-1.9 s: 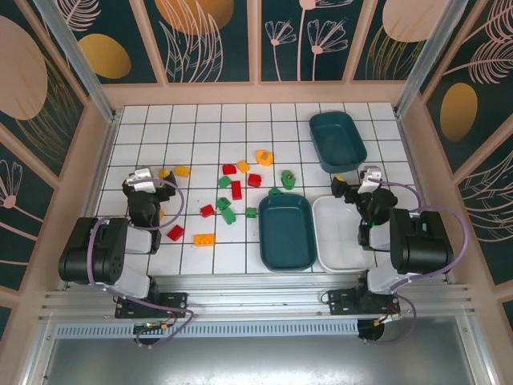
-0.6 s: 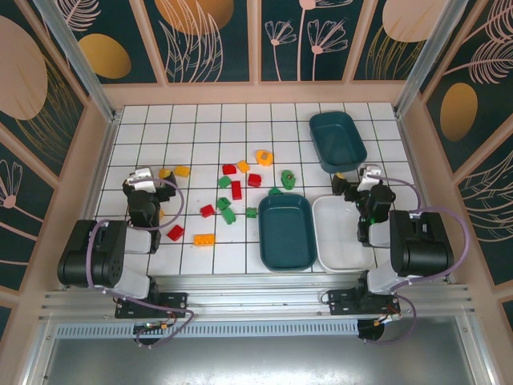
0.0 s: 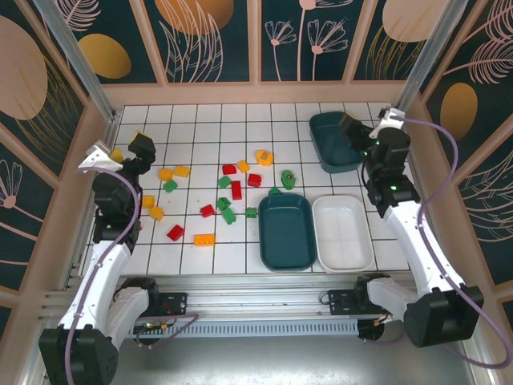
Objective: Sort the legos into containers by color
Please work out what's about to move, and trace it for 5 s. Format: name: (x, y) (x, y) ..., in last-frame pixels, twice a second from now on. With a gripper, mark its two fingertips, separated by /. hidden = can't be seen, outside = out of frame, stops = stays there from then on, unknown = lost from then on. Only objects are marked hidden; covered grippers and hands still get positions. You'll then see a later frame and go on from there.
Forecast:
dark teal bin: (287, 232) (287, 232) (287, 232) (287, 230) (278, 215) (235, 168) (207, 136) stops
white bin: (343, 233) (343, 233) (343, 233) (344, 234) (348, 234) (348, 234) (348, 234) (345, 234) (331, 228) (322, 224) (321, 223)
robot's left gripper: (113, 147)/(132, 130) (196, 183)/(209, 176) (249, 217)/(262, 215) (264, 217)/(268, 217) (267, 185)/(268, 185) (198, 107)/(199, 107) (185, 124)/(186, 124) (178, 122)/(182, 122) (172, 129)/(186, 127) (184, 141)/(202, 132) (197, 160)/(213, 152)
robot's right gripper: (352, 111)/(376, 121) (338, 183)/(351, 190) (362, 187)/(378, 201) (358, 191)/(372, 202) (358, 186)/(372, 198) (353, 182)/(368, 194) (338, 190)/(354, 200) (309, 204)/(323, 209) (290, 194)/(295, 196) (299, 172)/(315, 178) (329, 194)/(346, 200)

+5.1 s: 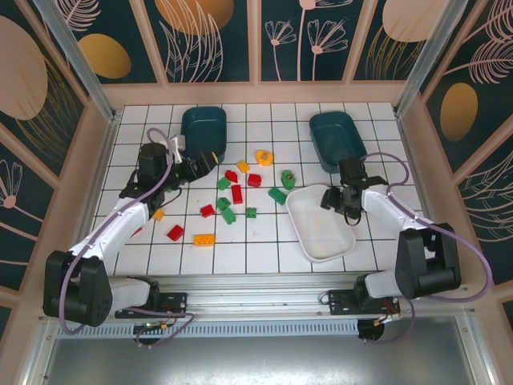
white bin: (321, 223) (297, 231) (290, 235) (283, 237) (269, 177) (261, 109) (257, 120) (253, 130) (250, 136) stops
dark teal bin: (337, 142) (337, 142) (337, 142) (337, 142) (337, 142) (337, 142) (337, 142) (337, 142) (337, 142) (335, 141) (325, 139)
rounded orange lego: (265, 157) (265, 157) (265, 157) (265, 157) hidden (265, 157) (265, 162) (265, 167) stops
robot's left gripper: (197, 160)/(212, 152) (196, 162)/(212, 154) (196, 167)/(211, 159) (196, 169)/(211, 162) (190, 167)/(206, 158) (184, 185)/(201, 174) (183, 187)/(200, 177) (183, 189)/(200, 178) (184, 189)/(201, 179) (190, 192)/(207, 182) (190, 192)/(207, 182)
robot's right gripper: (326, 199)/(342, 206) (311, 210)/(320, 213) (304, 227)/(312, 229) (300, 238)/(301, 238) (290, 182)/(291, 182) (281, 112)/(282, 113) (272, 127)/(273, 127) (266, 133)/(269, 133) (269, 133)/(280, 134) (316, 127)/(329, 128) (304, 139)/(310, 139)

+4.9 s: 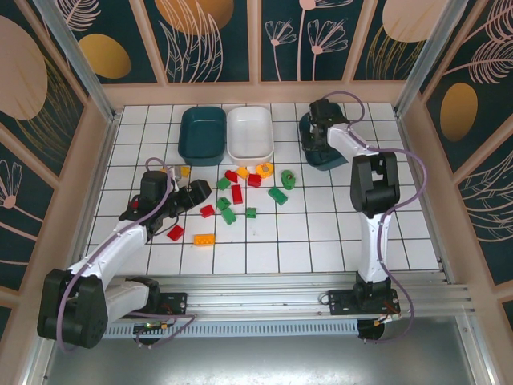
dark teal bin: (326, 137) (319, 144) (313, 144) (307, 143) (301, 143) (301, 139) (300, 135) (295, 133) stops
robot's left gripper: (190, 192)/(207, 182) (190, 191)/(206, 181) (189, 193)/(206, 183) (189, 195)/(205, 185) (190, 196)/(206, 187) (191, 197)/(207, 187) (191, 198)/(206, 188) (190, 198)/(206, 188) (184, 197)/(201, 185) (190, 203)/(204, 191) (190, 207)/(204, 195)
robot's right gripper: (306, 141)/(312, 141) (296, 134)/(306, 135) (287, 130)/(292, 131) (273, 124)/(274, 124) (310, 131)/(321, 135) (321, 149)/(326, 151) (317, 135)/(318, 135) (306, 132)/(315, 134) (305, 141)/(320, 143) (277, 169)/(294, 167) (282, 175)/(290, 174)

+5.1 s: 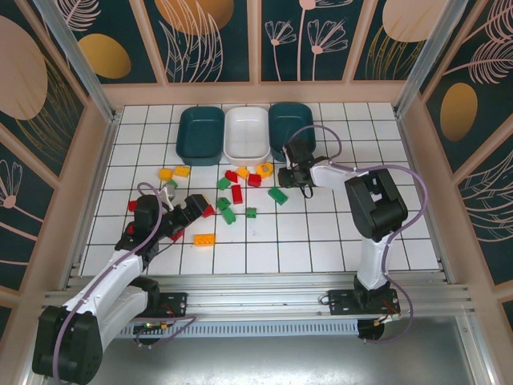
rounded green lego: (288, 180) hidden (287, 135) stops
long orange lego brick: (204, 239) (204, 239) hidden hidden hidden hidden hidden (253, 154) stops
robot's left gripper: (190, 207)/(204, 195) (182, 218)/(198, 206) (186, 226)/(212, 217) (192, 231)/(217, 228) (200, 231)/(217, 228) (221, 180)/(238, 177) (242, 121)/(257, 119) (232, 124)/(258, 123) (173, 194)/(201, 187) (172, 217)/(198, 207) (180, 221)/(202, 210)
robot's right gripper: (282, 174)/(289, 173) (284, 118)/(294, 119) (283, 133)/(299, 134) (288, 157)/(305, 158) (292, 157)/(307, 158) (296, 161)/(311, 163) (310, 168)/(324, 173) stops

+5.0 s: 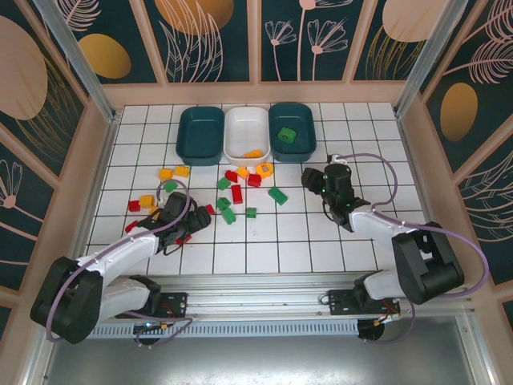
red lego brick: (183, 237) (187, 242) hidden hidden hidden hidden hidden (198, 147) (198, 147) hidden hidden
green lego brick: (278, 196) (278, 196) (278, 196) (278, 196) (278, 196) (278, 196) (278, 196) (278, 196) (278, 196) hidden (295, 148)
robot's left gripper: (180, 221)/(202, 210) (179, 229)/(200, 217) (187, 237)/(210, 229) (187, 239)/(200, 236) (203, 193)/(211, 191) (188, 127)/(195, 124) (188, 137)/(205, 131) (180, 130)/(203, 119) (183, 161)/(204, 147) (181, 161)/(202, 147) (180, 158)/(201, 145)
robot's right gripper: (308, 166)/(322, 171) (307, 168)/(321, 172) (307, 168)/(321, 172) (306, 168)/(320, 173) (306, 168)/(319, 172) (303, 167)/(317, 172) (297, 167)/(313, 171) (268, 184)/(284, 179) (269, 188)/(273, 186) (289, 128)/(294, 127) (289, 118)/(304, 121)

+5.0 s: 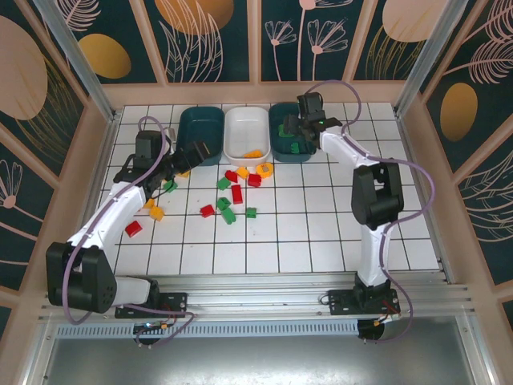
rounded orange lego: (265, 170) (265, 170) hidden hidden hidden hidden hidden (249, 131) (246, 139) stops
robot's left gripper: (180, 158)/(201, 145) (182, 176)/(202, 163) (183, 179)/(203, 167) (183, 179)/(203, 166) (183, 177)/(203, 164) (180, 173)/(200, 160) (187, 180)/(207, 168) (190, 175)/(207, 161) (195, 181)/(214, 167) (215, 193)/(236, 184) (224, 215)/(244, 207)
robot's right gripper: (288, 118)/(304, 121) (260, 152)/(279, 159) (254, 164)/(277, 167) (251, 162)/(270, 164) (255, 164)/(270, 164) (262, 155)/(278, 156) (244, 126)/(259, 126) (242, 121)/(256, 123) (239, 117)/(259, 119) (276, 134)/(296, 140) (283, 148)/(303, 153)

